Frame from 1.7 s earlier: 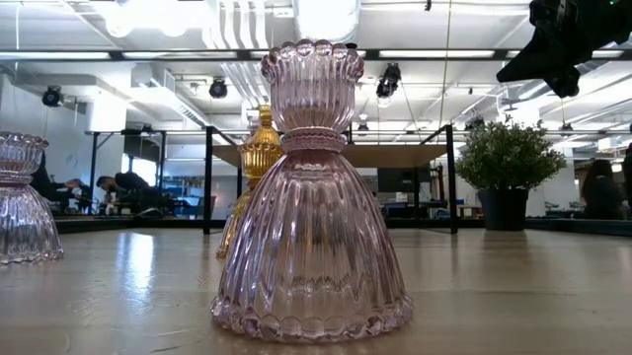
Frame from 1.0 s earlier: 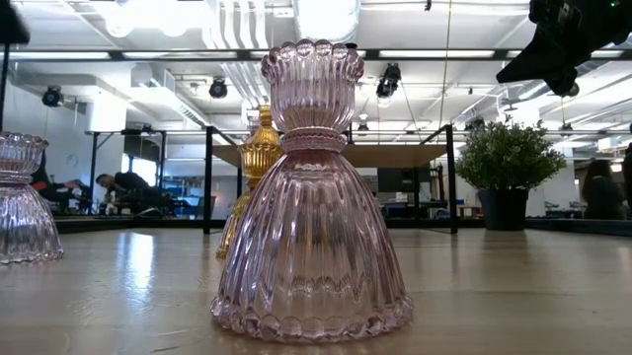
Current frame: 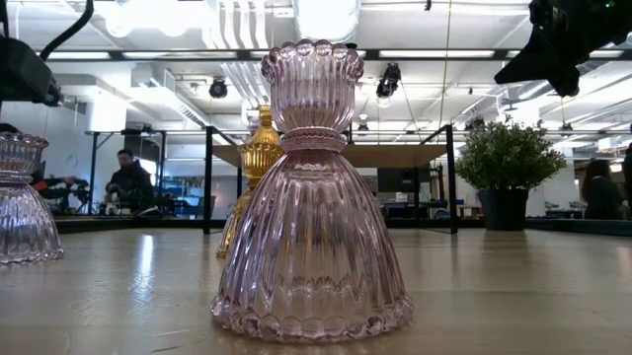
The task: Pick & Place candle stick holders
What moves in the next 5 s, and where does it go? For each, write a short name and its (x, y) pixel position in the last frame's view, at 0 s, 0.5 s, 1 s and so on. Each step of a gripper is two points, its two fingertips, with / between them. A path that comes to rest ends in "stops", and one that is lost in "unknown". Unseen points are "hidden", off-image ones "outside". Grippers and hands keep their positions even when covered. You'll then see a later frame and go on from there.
pink glass candlestick holder: (14, 198) (14, 198) (19, 198) (25, 198) (42, 199) (72, 200) (111, 182) (169, 145) (231, 98) (241, 99) (238, 112)
robot's left gripper: outside outside (25, 152)/outside (41, 161)/outside (67, 173)/(14, 155) (92, 164)/(67, 156) (123, 152)/(108, 143) (166, 123)/(163, 113) (234, 73)/(240, 62) (259, 83)/(267, 77) (245, 99)/(254, 95)

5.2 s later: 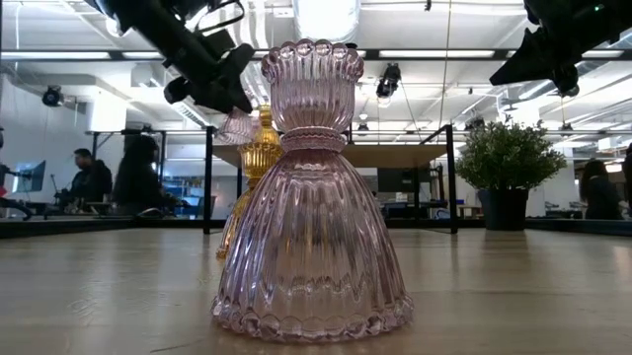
robot's left gripper: (237, 103)/(246, 99) (234, 107)/(243, 104) (232, 109)/(242, 106) (235, 111)/(245, 108) (237, 112)/(246, 108) (237, 115)/(246, 110) (237, 116)/(247, 111) (234, 118)/(247, 112) (230, 121)/(252, 112) (229, 114)/(252, 102) (207, 100)/(226, 82)

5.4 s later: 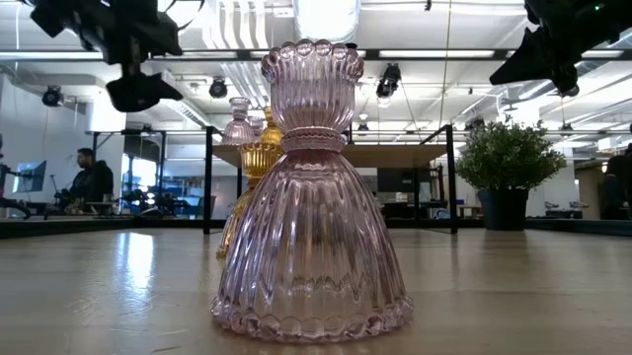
robot's left gripper: (176, 85)/(177, 41) (140, 63)/(136, 55) (186, 103)/(186, 102) (194, 105)/(194, 104) (194, 105)/(194, 104) (233, 71)/(233, 70) (209, 95)/(209, 94) (209, 96)/(209, 95) (208, 101)/(208, 100) stops
robot's right gripper: (490, 84)/(490, 84) (469, 5)/(469, 6) outside outside outside outside outside outside outside outside outside

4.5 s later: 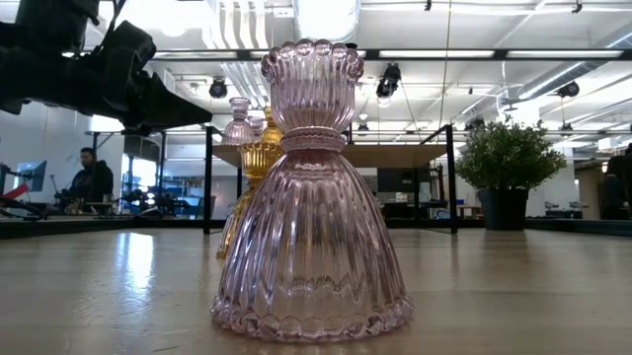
amber glass candlestick holder: hidden hidden hidden hidden hidden hidden hidden (591, 160) (502, 101) (420, 51) (406, 67)
robot's right gripper: outside outside outside outside outside outside outside outside/(606, 173) (446, 47)/(437, 71) (405, 39)/(406, 49) (395, 60)/(401, 64)

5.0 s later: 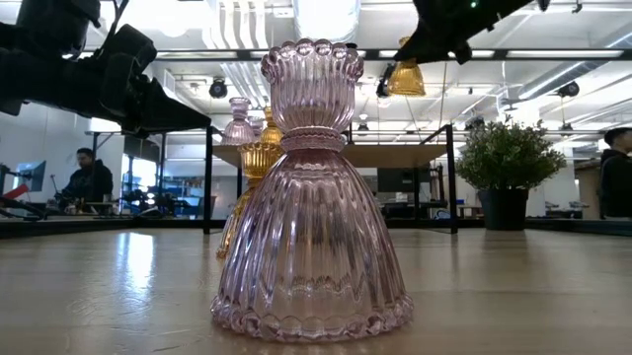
amber glass candlestick holder: (406, 67) (399, 99) (397, 121) (397, 128) (397, 134) stops
robot's right gripper: (395, 60)/(401, 64) (389, 93)/(395, 95) (386, 117)/(392, 118) (382, 127)/(389, 128) (385, 130)/(391, 132) (387, 134)/(393, 136) (385, 135)/(397, 139) (381, 131)/(398, 137) (387, 98)/(406, 106) outside/(416, 5) outside

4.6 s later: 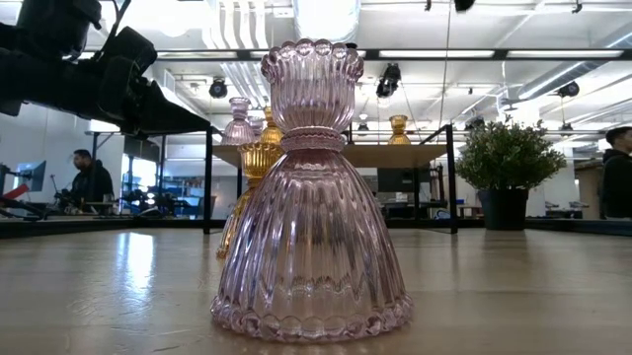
pink glass candlestick holder: (312, 191) (312, 191) (312, 191) (312, 191) (312, 191) (312, 191) (304, 191) (293, 115) (325, 64) (379, 64) (398, 80)
robot's right gripper: outside outside outside/(418, 35) (425, 62)/(377, 109) (394, 122)/(333, 169) (303, 102)/(261, 168) (258, 129)/(237, 174) (223, 55)/(219, 98) (315, 12)/(318, 35) (382, 34)/(388, 43) (384, 73)/(390, 77)

